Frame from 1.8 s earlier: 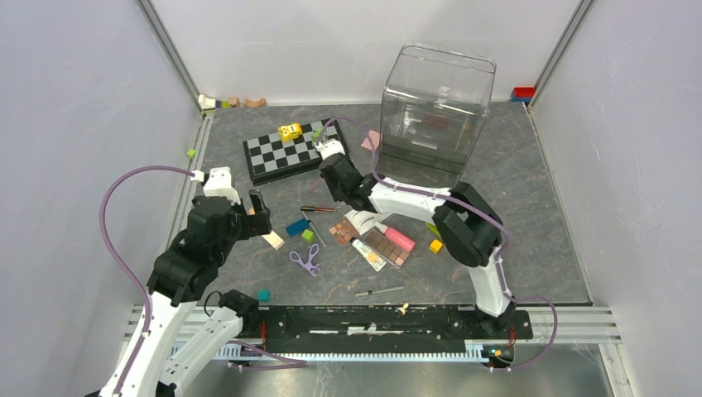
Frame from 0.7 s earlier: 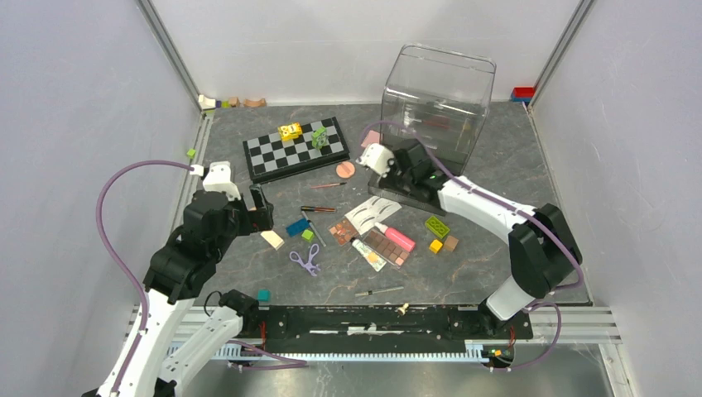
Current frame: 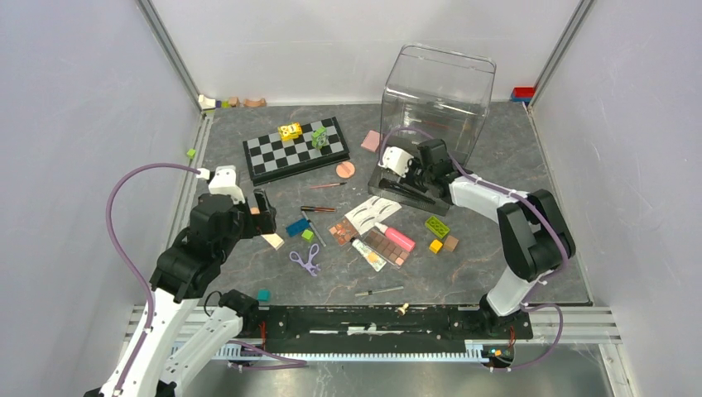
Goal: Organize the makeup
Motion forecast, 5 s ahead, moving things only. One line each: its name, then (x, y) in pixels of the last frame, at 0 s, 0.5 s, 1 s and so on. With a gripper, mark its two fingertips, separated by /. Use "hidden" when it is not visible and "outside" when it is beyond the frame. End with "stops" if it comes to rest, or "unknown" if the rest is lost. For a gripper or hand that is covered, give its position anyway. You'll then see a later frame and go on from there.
thin red lip brush: (330, 185) (330, 185) (330, 185) (330, 185) (330, 185) (330, 185) (332, 186) (332, 188) (334, 194) (337, 201) (345, 195)
robot's right gripper: (412, 176)/(412, 176) (412, 182)/(412, 182) (412, 183)/(413, 178) (407, 170)/(409, 166) (351, 183)/(352, 176) (329, 189)/(330, 182) (319, 190)/(321, 181) (324, 192)/(326, 183) (331, 193)/(332, 190) (348, 207)/(348, 207) (338, 193)/(338, 193)

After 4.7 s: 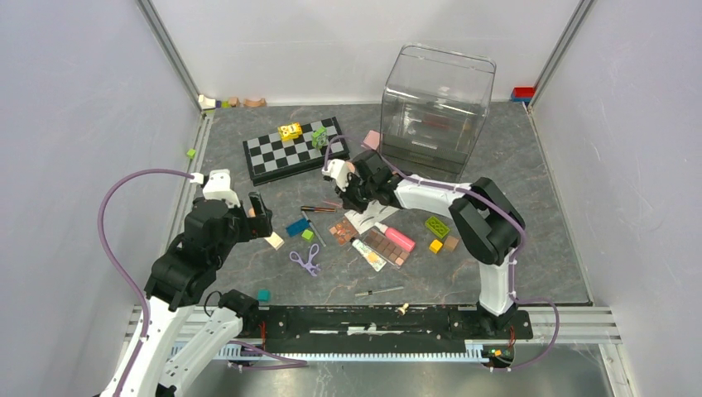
thin red lip brush: (339, 204) (350, 188) (373, 187) (397, 186) (401, 189) stops
robot's left gripper: (235, 214)/(270, 211) (234, 215)/(269, 212) (234, 215)/(269, 212) (235, 215)/(270, 212) (235, 215)/(270, 212) (235, 215)/(270, 212) (235, 215)/(270, 211) (236, 214)/(271, 211) (236, 214)/(271, 211) (227, 215)/(263, 210) (220, 216)/(256, 209)
robot's right gripper: (345, 206)/(345, 206) (353, 188)/(353, 188) (406, 183)/(406, 183) (412, 191)/(412, 191) (410, 193)/(411, 190) (410, 181)/(412, 177) (403, 174)/(407, 170) (362, 223)/(365, 218) (373, 242)/(378, 239) (329, 254)/(339, 244) (298, 271)/(315, 254)

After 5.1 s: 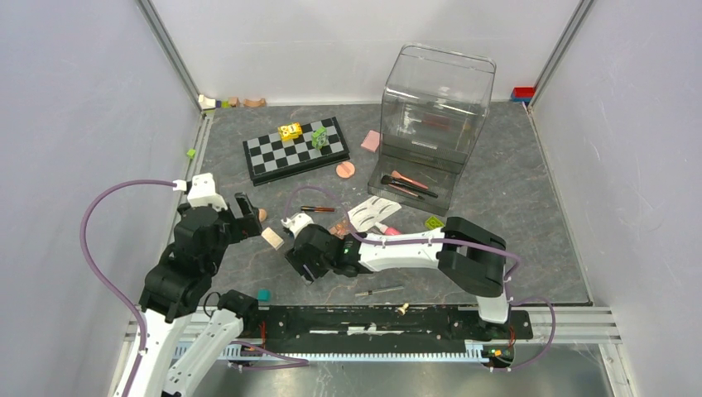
purple eyelash curler: (306, 260) hidden (309, 257) (332, 234) hidden hidden (389, 182) stops
robot's right gripper: (302, 273)/(318, 257) (305, 273)/(315, 263) (311, 268)/(316, 263) (334, 243)/(337, 239) (394, 203)/(399, 199) (401, 186)/(405, 182) (394, 189)/(398, 185) (391, 194)/(400, 181) (390, 177)/(400, 165) (379, 220)/(388, 207) (385, 296)/(388, 279)

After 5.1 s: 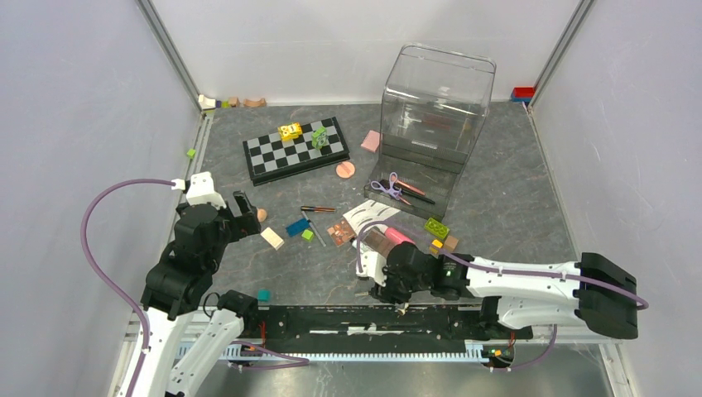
robot's right gripper: (380, 300)/(383, 283) (377, 298)/(377, 289) (373, 292)/(373, 292) (374, 265)/(374, 265) (388, 209)/(388, 209) (401, 183)/(401, 183) (411, 193)/(411, 193) (420, 184)/(420, 184) (409, 176)/(409, 176) (409, 205)/(410, 203) (408, 196)/(411, 189)

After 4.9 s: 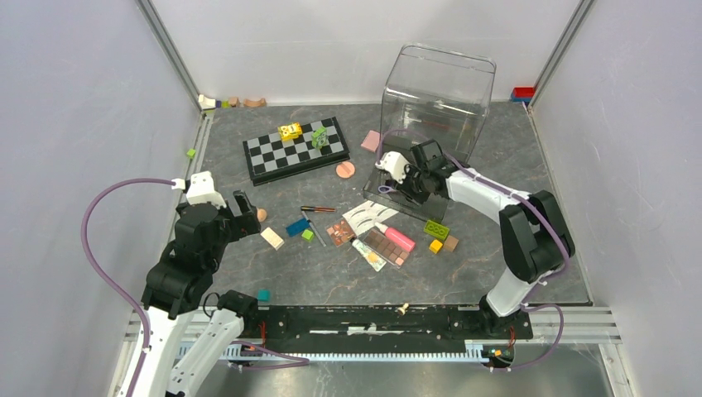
robot's right gripper: (408, 199)/(412, 192) (396, 205)/(396, 204) (416, 224)/(416, 224) (422, 210)/(422, 210) (410, 210)/(410, 210) (351, 201)/(354, 197) (323, 234)/(326, 229) (320, 241)/(325, 233) (314, 238)/(322, 228) (319, 235)/(320, 234) (320, 225)/(320, 225)

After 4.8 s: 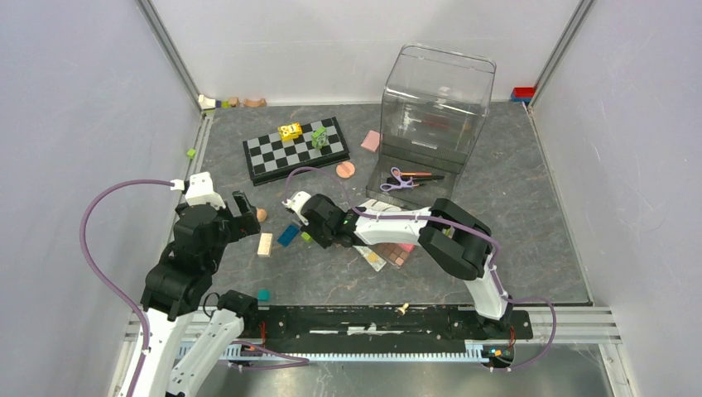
slim silver eyeliner: (310, 229) (330, 214) (378, 193) (403, 188) hidden hidden hidden hidden hidden hidden hidden
robot's right gripper: (320, 234)/(320, 234) (327, 208)/(327, 208) (394, 190)/(394, 190) (420, 188)/(420, 188) (411, 199)/(411, 199) (413, 199)/(415, 195) (406, 181)/(409, 177) (367, 193)/(372, 185) (378, 221)/(399, 202) (394, 227)/(418, 211) (408, 221)/(436, 207)

